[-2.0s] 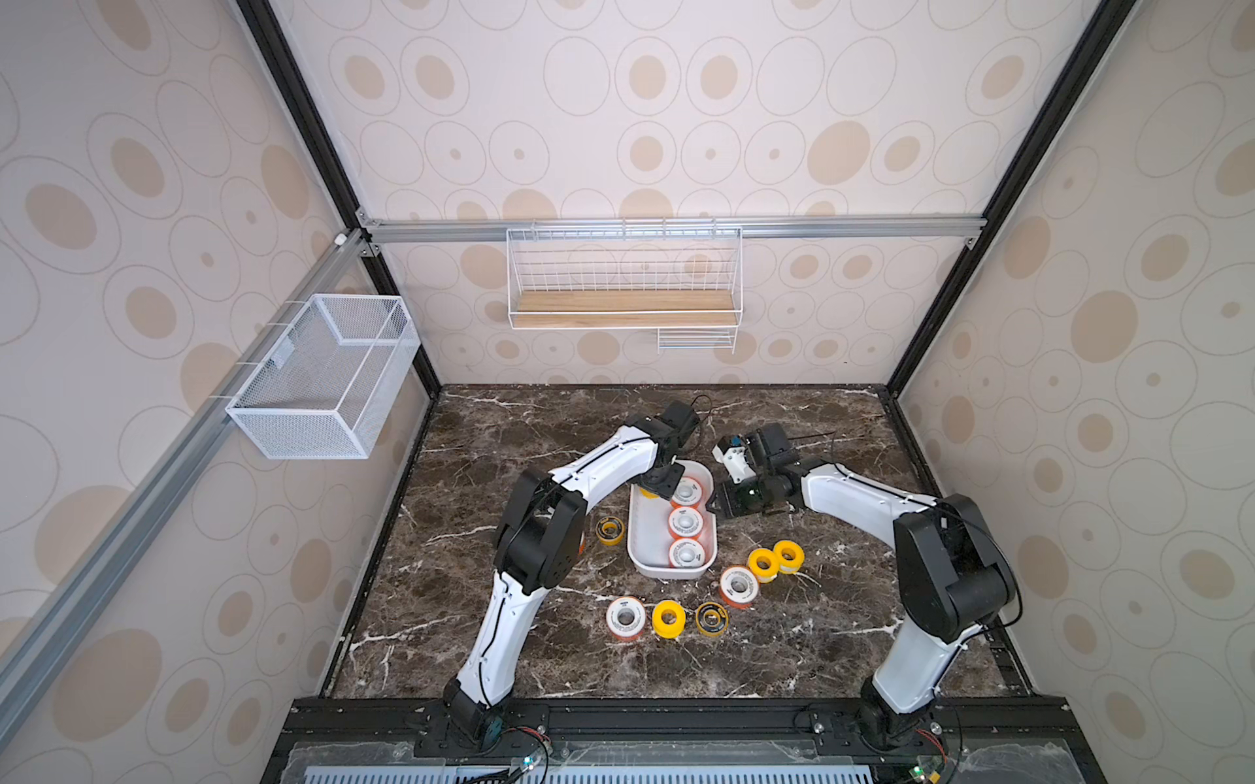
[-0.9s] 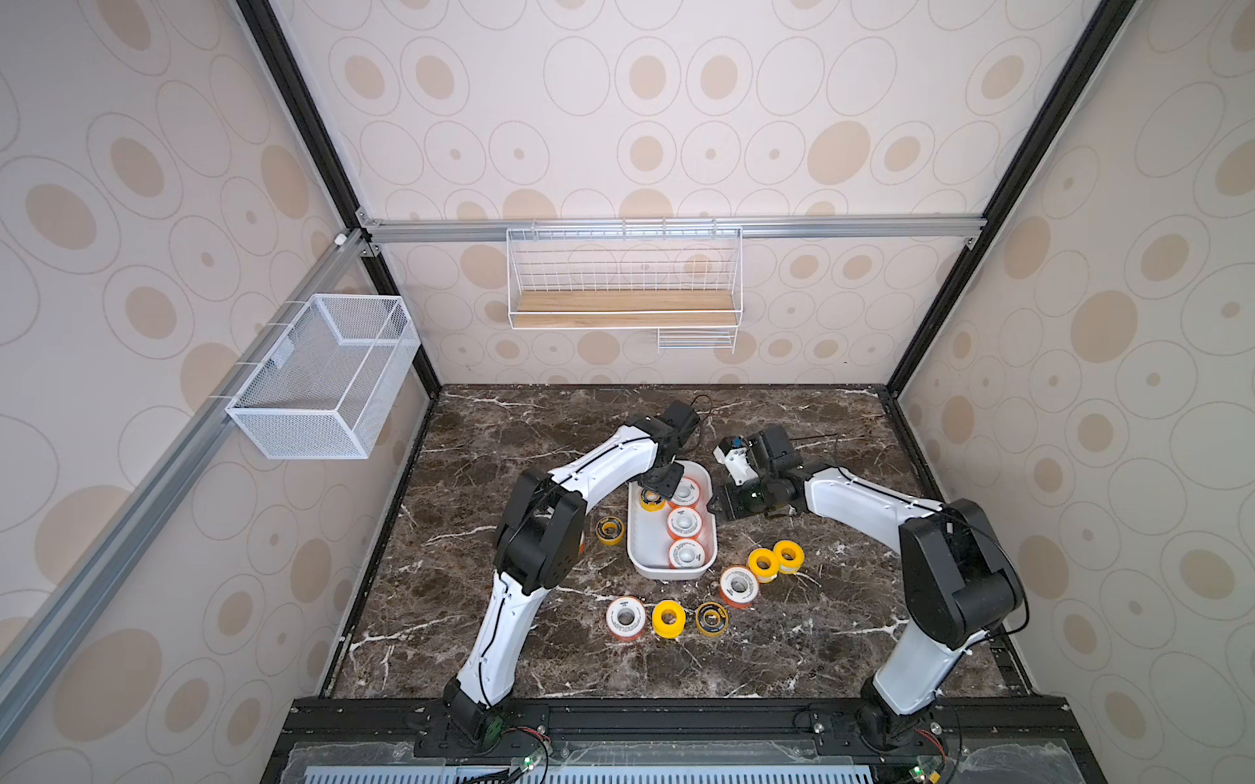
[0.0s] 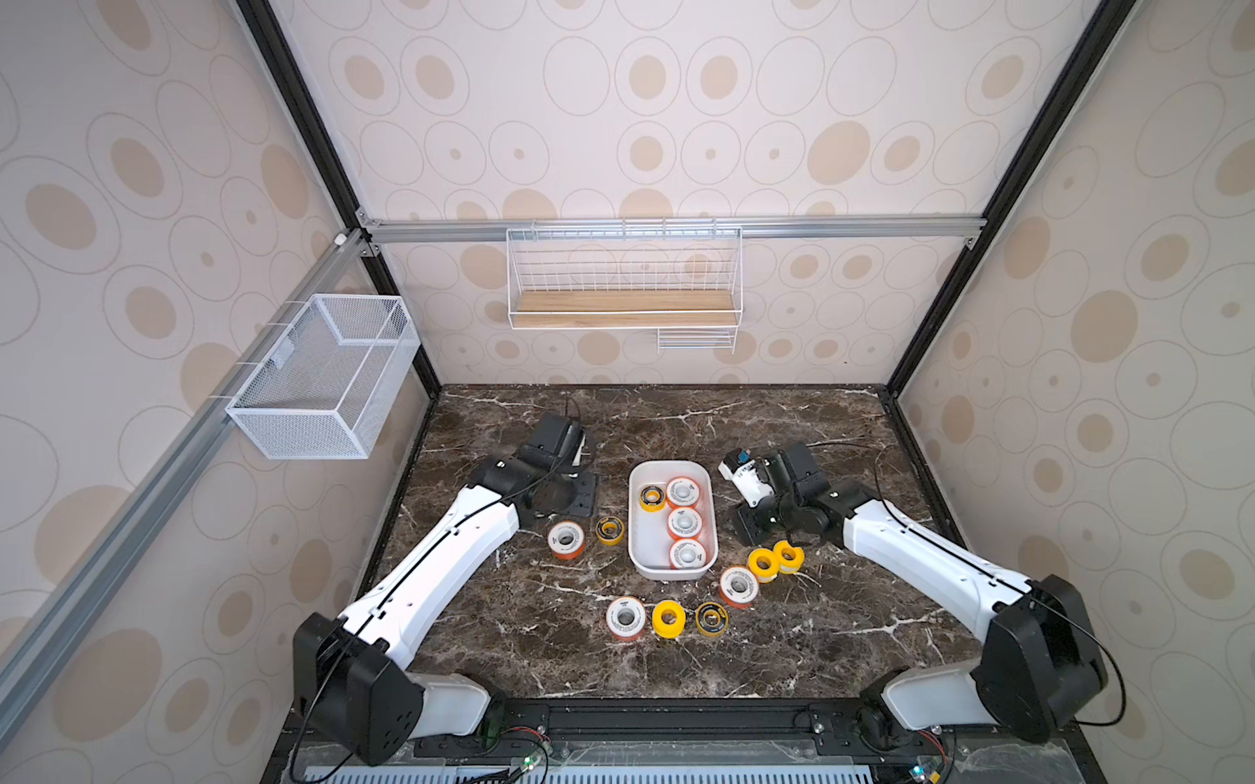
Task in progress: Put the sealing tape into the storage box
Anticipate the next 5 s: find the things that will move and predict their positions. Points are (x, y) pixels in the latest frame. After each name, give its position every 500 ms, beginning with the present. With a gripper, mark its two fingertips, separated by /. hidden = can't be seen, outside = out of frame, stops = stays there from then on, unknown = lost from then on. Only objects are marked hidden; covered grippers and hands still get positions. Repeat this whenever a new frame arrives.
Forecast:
yellow and black tape roll: (712, 619) (712, 619) hidden hidden hidden hidden (695, 599) (675, 566) hidden hidden hidden
robot's left gripper: (566, 495)/(599, 499) (538, 505)/(575, 510) stops
robot's right gripper: (721, 525)/(737, 518) (719, 595)/(738, 581) (708, 632)/(740, 605) (704, 638)/(733, 612) (700, 636)/(725, 613) (702, 631)/(723, 613) (690, 613)/(710, 594) (663, 561)/(682, 544) (648, 522)/(668, 511) stops

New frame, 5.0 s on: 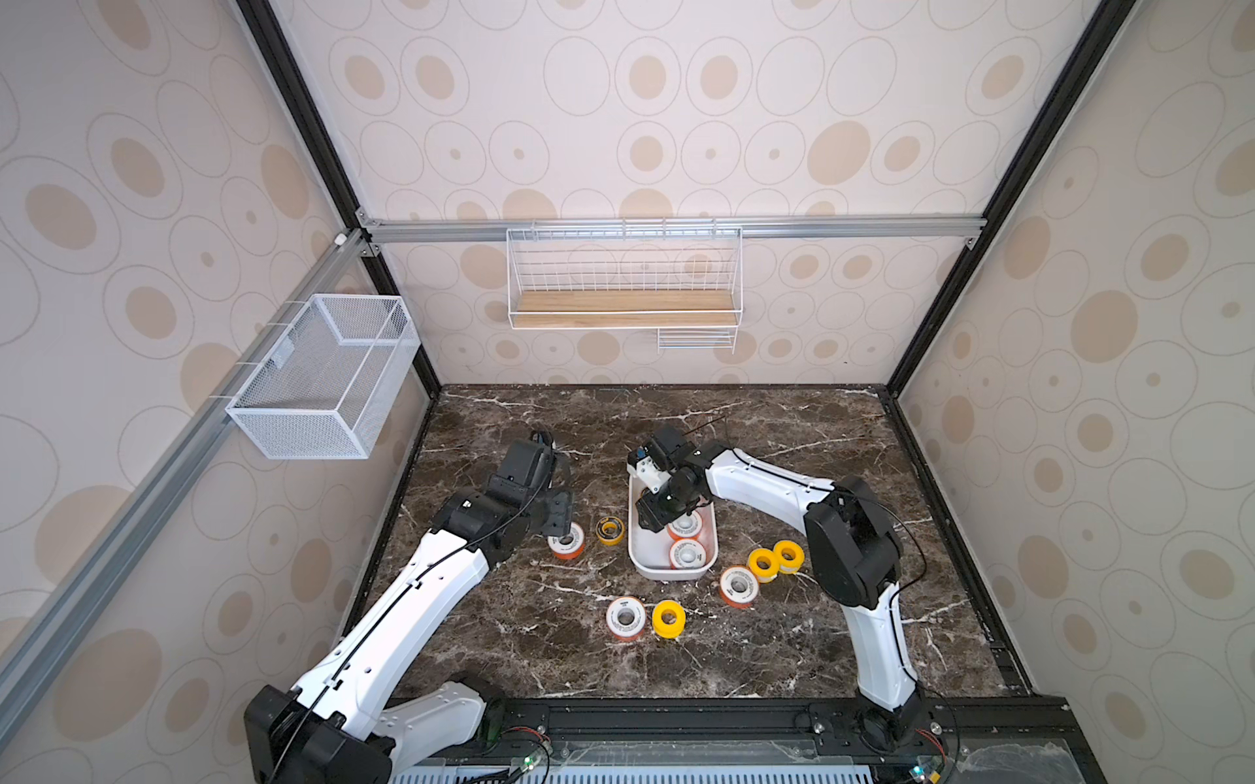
robot's left gripper: (529, 503)/(567, 508) (528, 503)/(566, 507) (531, 504)/(569, 509) (546, 513)/(582, 518) (574, 522)/(607, 523) (583, 527)/(616, 528) (595, 521)/(628, 523) (585, 518)/(620, 524) (596, 509)/(631, 519) (600, 518)/(634, 529) (598, 523)/(627, 533)
robot's right gripper: (642, 525)/(662, 515) (639, 525)/(664, 513) (650, 512)/(675, 500) (701, 514)/(727, 505) (724, 512)/(749, 506) (720, 519)/(742, 514) stops

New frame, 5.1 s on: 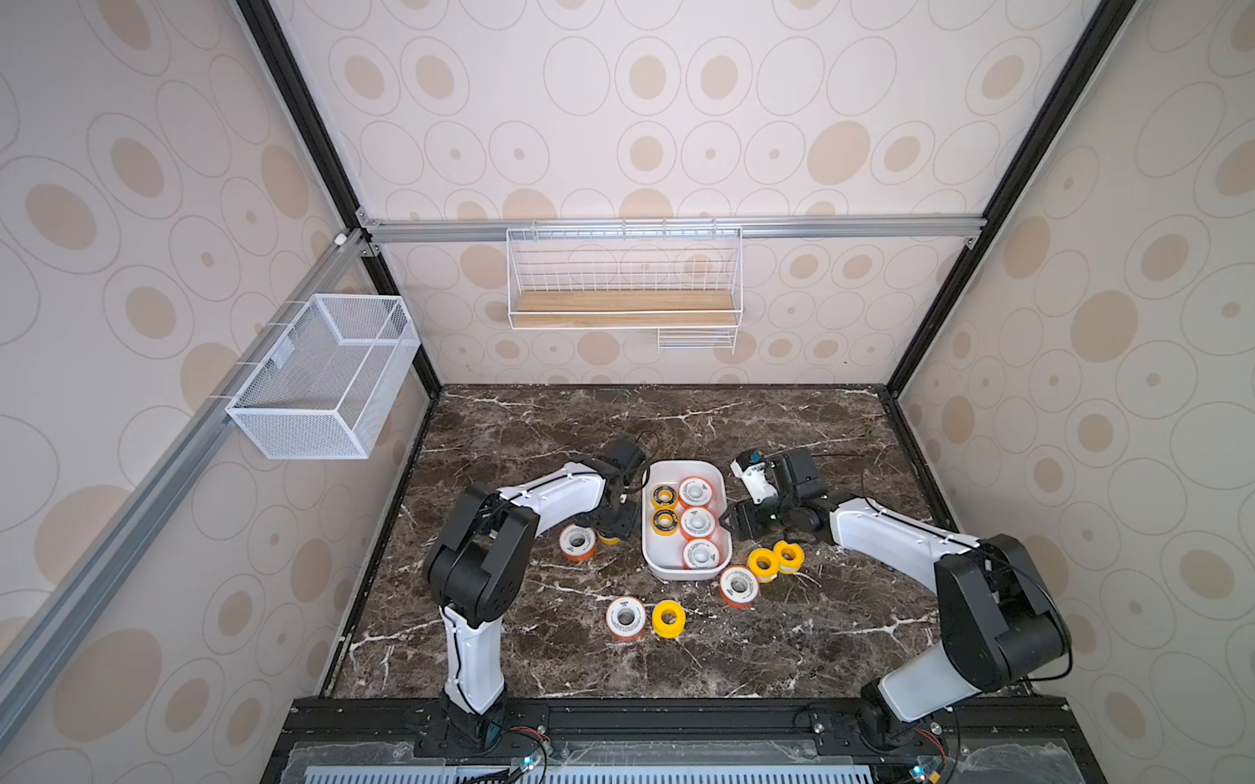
yellow and black tape roll: (610, 529) (610, 529) hidden hidden hidden hidden hidden hidden hidden (667, 551) (667, 551)
robot's left gripper: (598, 524)/(627, 533) (599, 528)/(627, 537) (597, 522)/(621, 530) (598, 505)/(625, 511) (624, 497)/(652, 506) (643, 515)/(669, 528) (654, 524)/(677, 542) (656, 532)/(677, 553) (657, 536)/(677, 558) (655, 533)/(676, 556) (643, 505)/(673, 526)

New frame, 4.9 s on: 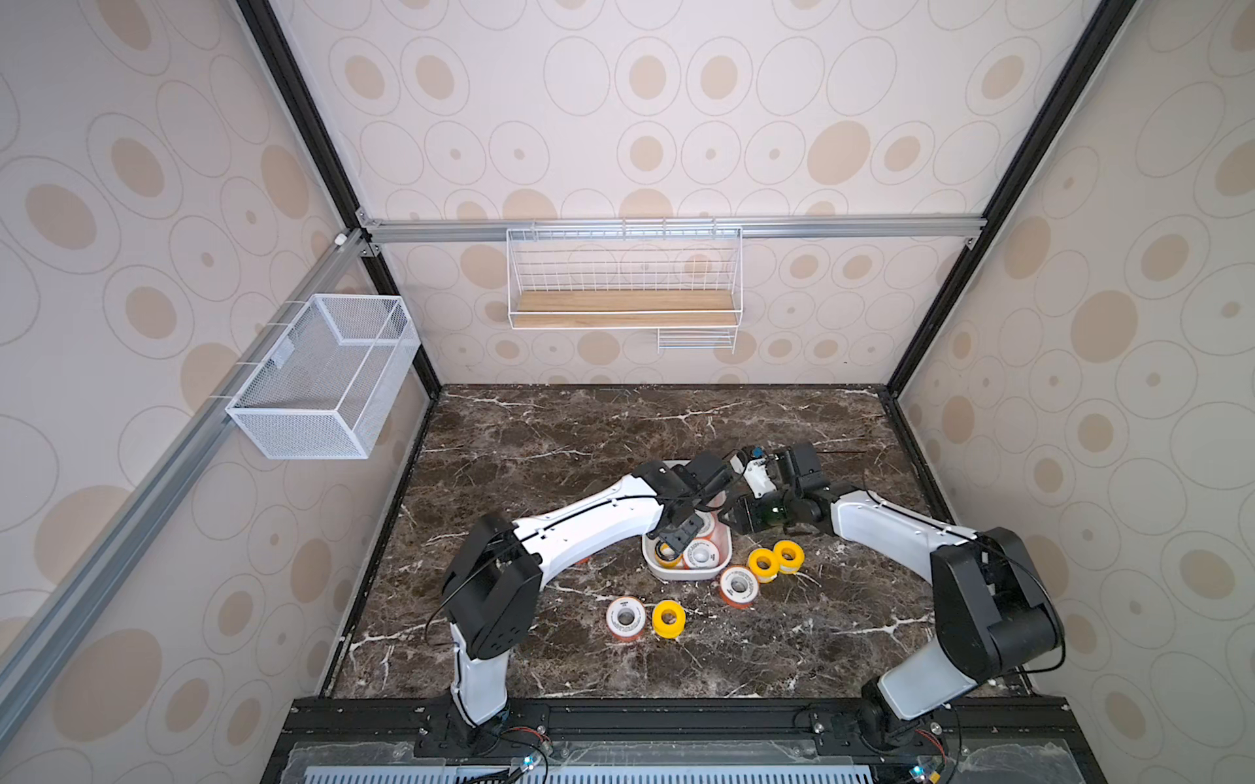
orange and white tape roll: (737, 586) (737, 586) (737, 586) (737, 586) hidden hidden (728, 586) (707, 566) (694, 523) hidden (694, 488)
robot's left gripper: (652, 512)/(679, 535) (583, 505)/(618, 515) (540, 512)/(579, 511) stops
robot's right gripper: (719, 517)/(736, 515) (736, 519)/(755, 516) (744, 571)/(765, 565) (728, 606)/(752, 592) (719, 598)/(741, 584) (721, 601)/(733, 593) (720, 598)/(729, 592) (692, 584)/(700, 577) (680, 518)/(690, 513) (684, 501)/(693, 497) (681, 494)/(690, 490)

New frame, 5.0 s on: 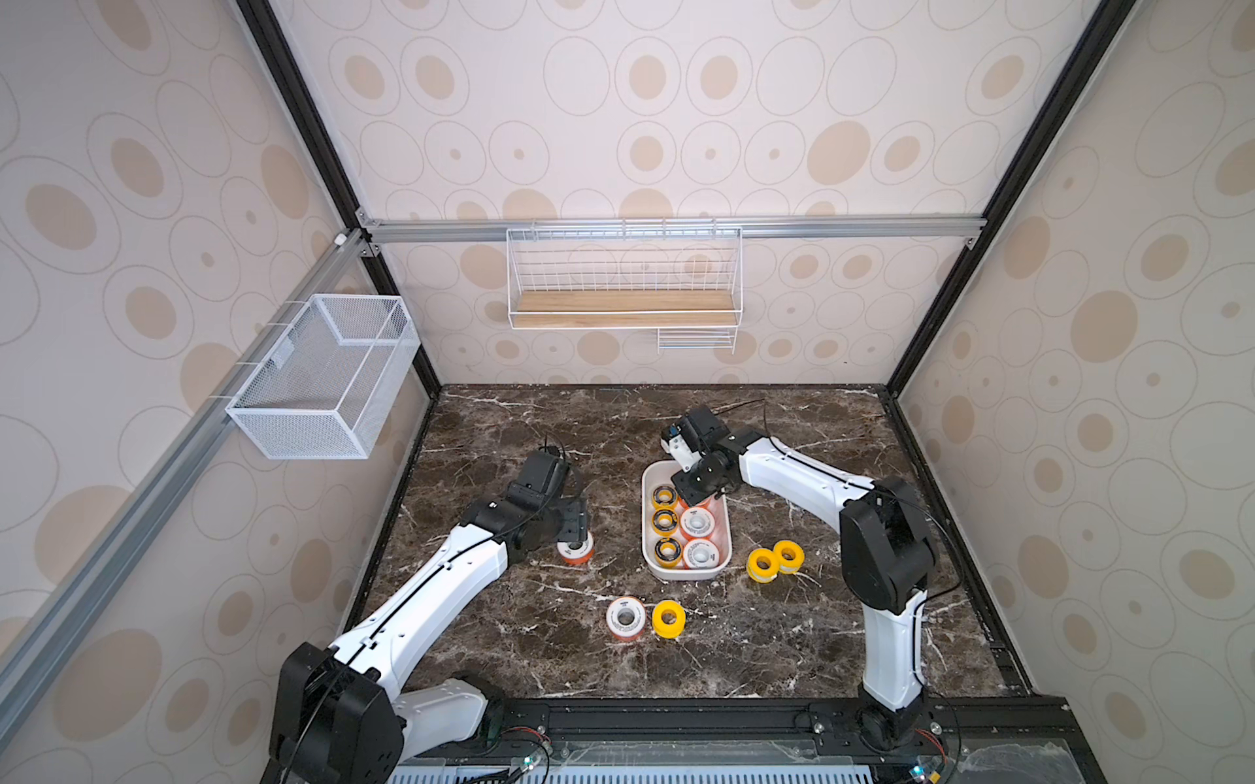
orange and white tape roll: (575, 545) (575, 545) (575, 545) (575, 545) (575, 545) (576, 545) (575, 546) (573, 546) (577, 535) (614, 513) (657, 510)
robot's left gripper: (545, 519)/(583, 519) (545, 519)/(583, 519) (545, 519)/(583, 519) (544, 521)/(582, 520) (541, 541)/(575, 536) (547, 548)/(571, 544) (553, 547)/(572, 544) (555, 547)/(568, 546) (561, 538)/(573, 536) (597, 513)/(609, 513) (641, 509)/(652, 510)
robot's right gripper: (682, 495)/(691, 490) (682, 493)/(692, 489) (678, 497)/(697, 489) (707, 502)/(726, 495) (737, 517)/(757, 511) (736, 516)/(756, 511) (735, 518)/(756, 513) (730, 521)/(749, 516) (723, 522)/(739, 518) (722, 523)/(735, 520) (719, 524)/(728, 523)

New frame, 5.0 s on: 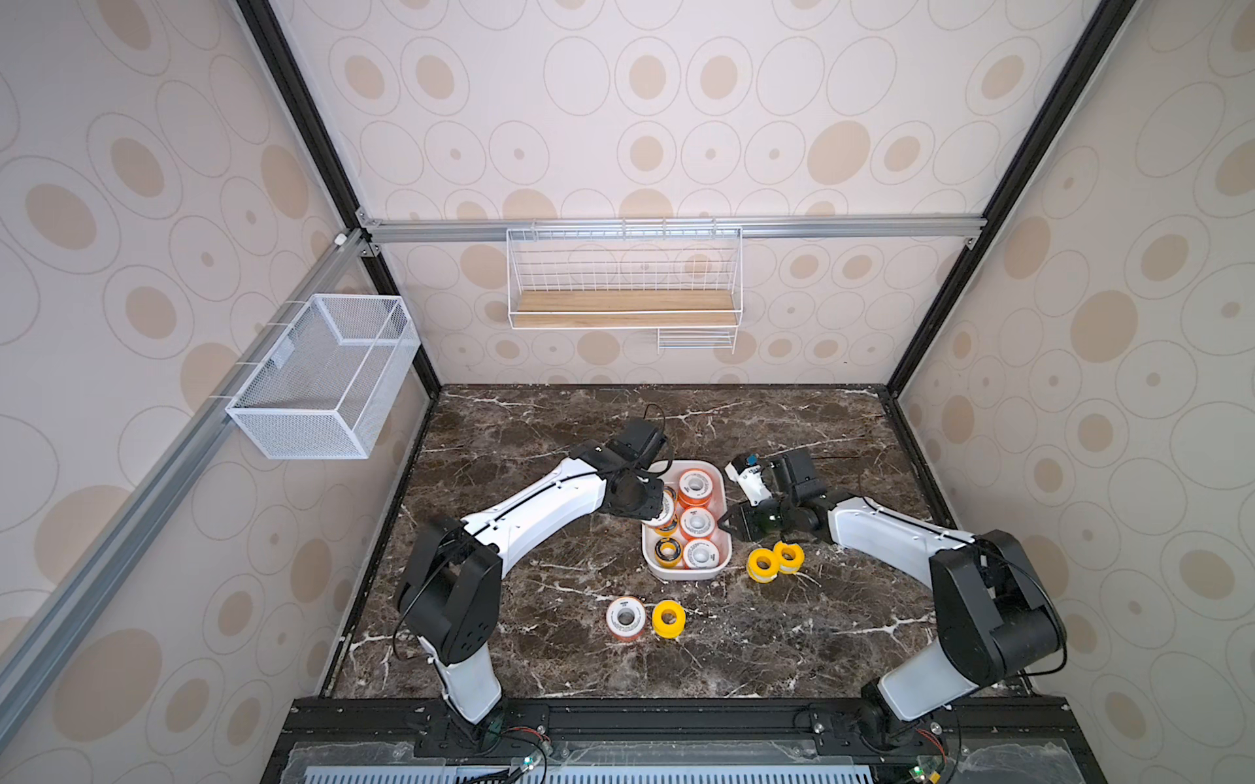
orange and white tape roll: (657, 510) (675, 514) (686, 519) stops
robot's left gripper: (641, 509)/(652, 510) (663, 511)/(674, 512) (673, 517)/(683, 518) (676, 516)/(687, 518) (677, 514)/(690, 516) (673, 512)/(693, 514) (621, 492)/(644, 496) (529, 506)/(567, 508) (509, 517)/(554, 521) (496, 517)/(543, 518) (482, 519)/(528, 514)
robot's right gripper: (719, 524)/(728, 523) (716, 525)/(724, 524) (715, 526)/(723, 525) (714, 526)/(722, 525) (714, 526)/(722, 525) (714, 526)/(724, 524) (726, 518)/(738, 515) (733, 528)/(748, 523) (707, 563)/(723, 550) (660, 615)/(674, 592) (628, 648)/(640, 621)

